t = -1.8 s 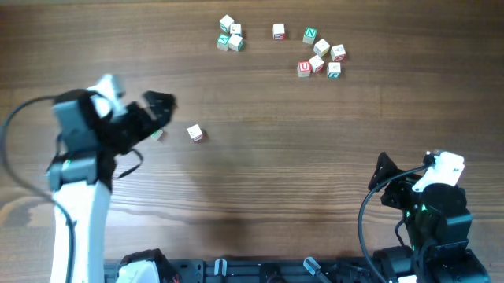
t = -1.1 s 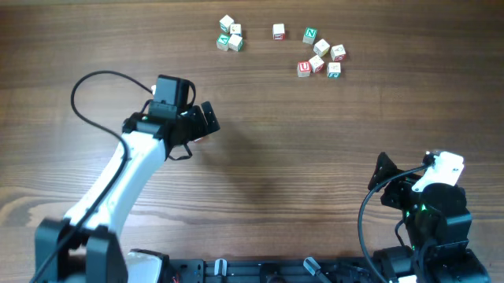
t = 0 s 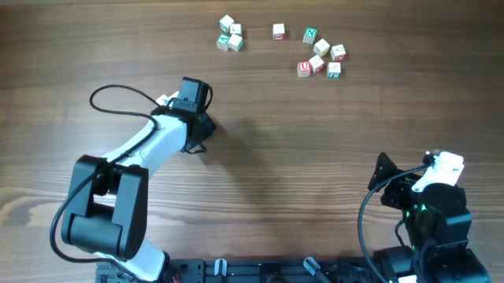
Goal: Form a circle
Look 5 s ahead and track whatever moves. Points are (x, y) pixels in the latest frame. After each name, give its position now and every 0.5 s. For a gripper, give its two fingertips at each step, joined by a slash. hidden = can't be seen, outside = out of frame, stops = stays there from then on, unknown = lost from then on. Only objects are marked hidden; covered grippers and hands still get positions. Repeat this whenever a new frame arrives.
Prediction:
robot's left gripper: (195, 135)/(201, 131) (190, 132)/(202, 100) (185, 115)/(217, 100) (189, 124)/(219, 114) (188, 123)/(212, 114) (191, 120)/(206, 115) (193, 118)/(202, 114) (181, 113)/(190, 109) stops

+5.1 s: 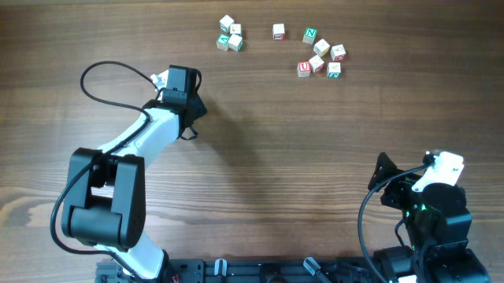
robot's left gripper: (182, 111)/(191, 106) (178, 111)/(187, 107) (177, 111)/(186, 106) (176, 110)/(185, 105) (177, 110)/(186, 105) (177, 110)/(185, 105) (177, 110)/(185, 105) (176, 110)/(185, 105) (175, 112)/(187, 106) (170, 115)/(192, 103) (177, 120)/(187, 115)

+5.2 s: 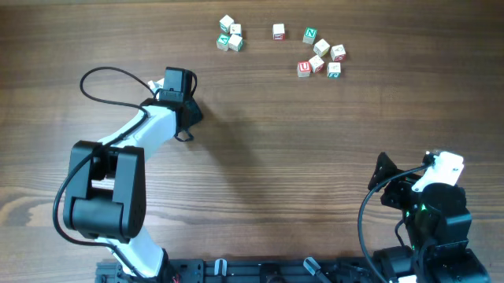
robot's left gripper: (177, 122)/(190, 115) (170, 123)/(195, 113) (166, 113)/(192, 105) (168, 112)/(194, 103) (170, 112)/(195, 103) (173, 111)/(193, 104) (179, 109)/(188, 106) (178, 109)/(187, 106) (175, 111)/(186, 107) (173, 110)/(186, 105) (171, 112)/(188, 104)

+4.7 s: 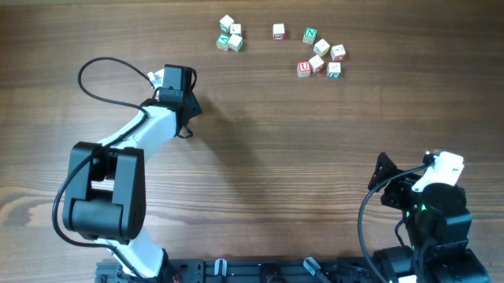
robot's left gripper: (173, 111)/(186, 105) (170, 108)/(188, 100) (161, 78)/(193, 62) (169, 84)/(201, 69) (173, 76)/(206, 60) (174, 70)/(201, 52) (188, 75)/(197, 67) (175, 79)/(181, 72) (169, 81)/(175, 73) (167, 86)/(168, 84) (167, 92)/(168, 91)

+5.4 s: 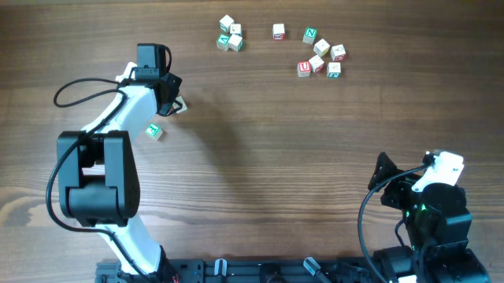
robot's left gripper: (167, 94)/(168, 93) (167, 95)/(168, 95) (167, 95)/(168, 95) (168, 96)/(168, 96) (168, 96)/(168, 96) (169, 96)/(169, 96) (169, 97)/(169, 97) (160, 87)/(160, 87) (154, 96)/(154, 96) stops

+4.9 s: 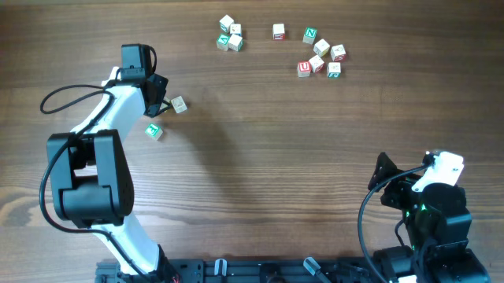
white block with green letter: (154, 132) (154, 132) (154, 132) (154, 132) (154, 132) (154, 132) hidden (159, 134) (166, 139) (177, 147) (188, 156)
robot's left gripper: (154, 96)/(154, 96) (155, 96)/(155, 96) (155, 96)/(155, 96) (155, 96)/(155, 96) (145, 94)/(146, 93) (130, 125)/(137, 115) (145, 136)/(156, 120) (151, 138)/(155, 132) (188, 141)/(191, 134) (199, 155)/(203, 146) (188, 163)/(193, 151)

